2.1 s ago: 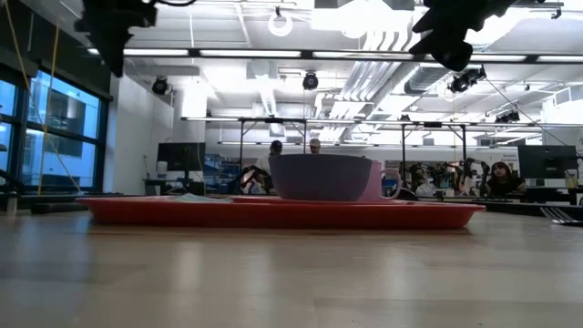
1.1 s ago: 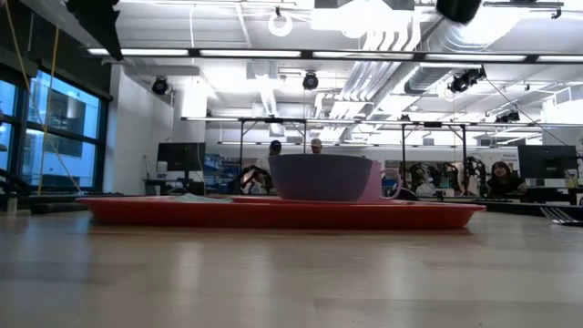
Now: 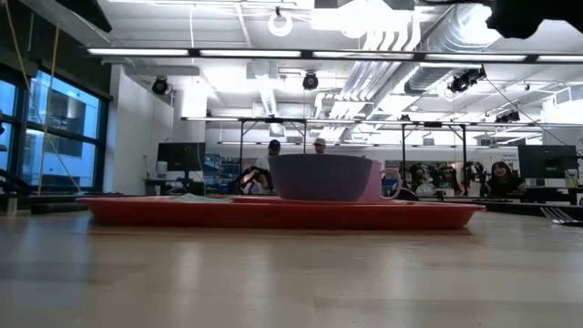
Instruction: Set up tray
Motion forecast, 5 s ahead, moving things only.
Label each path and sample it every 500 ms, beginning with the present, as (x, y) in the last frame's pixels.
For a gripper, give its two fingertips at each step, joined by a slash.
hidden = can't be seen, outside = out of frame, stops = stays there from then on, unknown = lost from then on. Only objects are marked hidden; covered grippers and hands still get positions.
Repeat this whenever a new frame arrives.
fork with teal patterned handle: (574, 220) (574, 220) (574, 220) (574, 220) (574, 220) (574, 220) (574, 220) (574, 220) (568, 220) (549, 208) (502, 146)
robot's right gripper: outside outside outside outside outside outside outside outside outside outside (574, 170)/(575, 170)

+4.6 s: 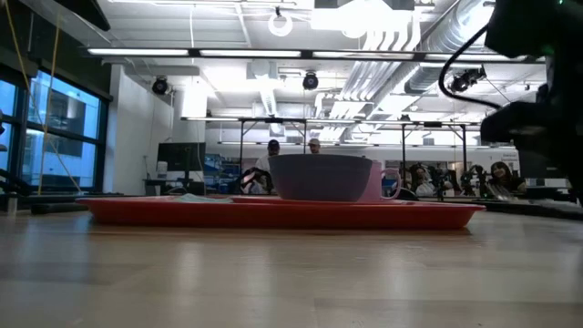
fork with teal patterned handle: (545, 205) (492, 131) (439, 56) (366, 17) (319, 4) hidden (182, 80) (178, 74) (184, 57) (201, 39) (208, 24)
robot's left gripper: (108, 31)/(106, 31) (109, 31)/(107, 30) (109, 31)/(107, 30) (109, 30)/(107, 29) (128, 11)/(126, 10) (139, 1)/outside outside (143, 6)/(142, 4) (160, 26)/(159, 25) (158, 9)/(158, 8) (178, 3)/outside
robot's right gripper: outside (556, 152)/(557, 152) (447, 63)/(448, 63) (370, 23)/(371, 24) outside outside (190, 55)/(191, 56) (182, 88)/(182, 88) (175, 73)/(176, 73) (209, 51)/(209, 51) (208, 37)/(209, 37)

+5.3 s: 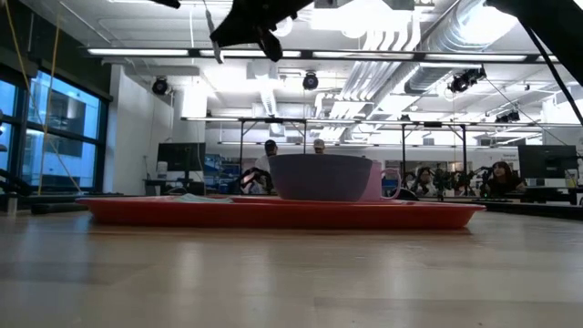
fork with teal patterned handle: (211, 25) (242, 42) (237, 40) (235, 39) (234, 39) (234, 39) (233, 39) (231, 39) (228, 38) (227, 37) (205, 36)
robot's left gripper: (179, 8)/outside (178, 14)/(185, 7) (217, 15)/(230, 9) (227, 24)/(242, 21) (234, 22)/(234, 22) (229, 21)/(233, 21) (215, 25)/(226, 28) (216, 24)/(227, 26) (227, 29)/(235, 29) (232, 25)/(233, 25) (215, 26)/(217, 27)
robot's right gripper: (213, 38)/(213, 38) (247, 63)/(247, 63) (239, 55)/(239, 55) (238, 54)/(238, 54) (237, 54)/(237, 54) (236, 55)/(237, 55) (237, 56)/(237, 56) (234, 54)/(235, 54) (229, 51)/(229, 51) (228, 50)/(228, 50) (208, 41)/(215, 44)

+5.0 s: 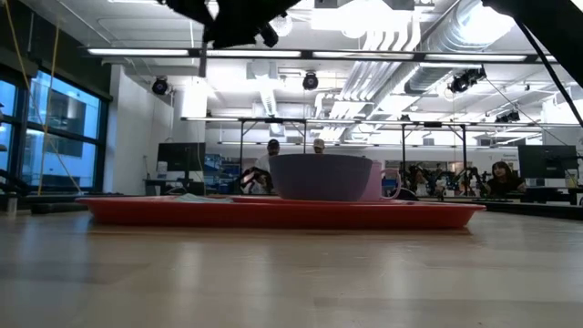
fork with teal patterned handle: (205, 36) (195, 26) (190, 36) (185, 47) (183, 96) (189, 119) (194, 143) (199, 153) (199, 159) (202, 175) (202, 199)
robot's left gripper: (215, 26)/(217, 27) (205, 13)/(206, 12) outside (198, 43)/(197, 40) (193, 101)/(192, 99) (202, 118)/(202, 116) (210, 143)/(210, 141) (213, 159)/(213, 155) (214, 164)/(214, 159) (213, 169)/(214, 161) (199, 184)/(203, 180)
robot's right gripper: (208, 41)/(215, 44) (261, 67)/(275, 73) (286, 64)/(297, 70) (329, 41)/(339, 46) outside/(392, 2) outside outside outside stops

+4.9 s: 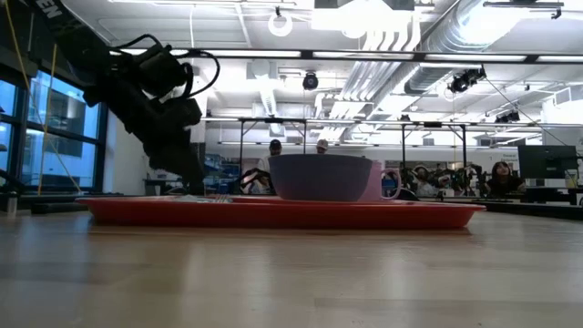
robot's left gripper: (202, 182)/(206, 177) (194, 165)/(198, 163) (127, 118)/(133, 121) (89, 129)/(99, 130) (69, 131)/(90, 135) (71, 156)/(92, 159) (63, 180)/(87, 185) (57, 195)/(84, 199) (59, 207)/(81, 209) (64, 212)/(68, 213) (63, 212)/(68, 213)

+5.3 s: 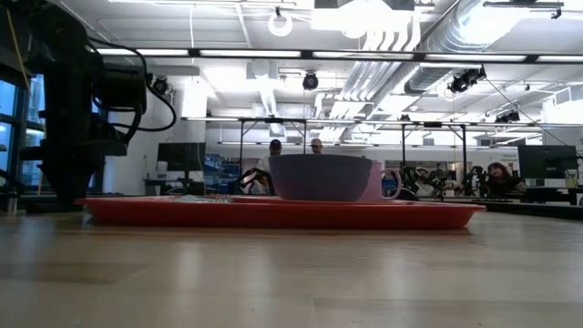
black-handled knife: (70, 208) (69, 203) (100, 179) (146, 132) (167, 113) (157, 27) (138, 48) (162, 82) (169, 99) (171, 125) (173, 150)
robot's left gripper: (64, 212)/(68, 213) (60, 204)/(64, 204) (92, 182)/(97, 181) (140, 136)/(145, 132) (162, 118)/(166, 113) (153, 38)/(155, 32) (117, 45)/(120, 41) (145, 88)/(148, 87) (143, 93)/(145, 92) (144, 113)/(150, 112) (169, 149)/(176, 148)

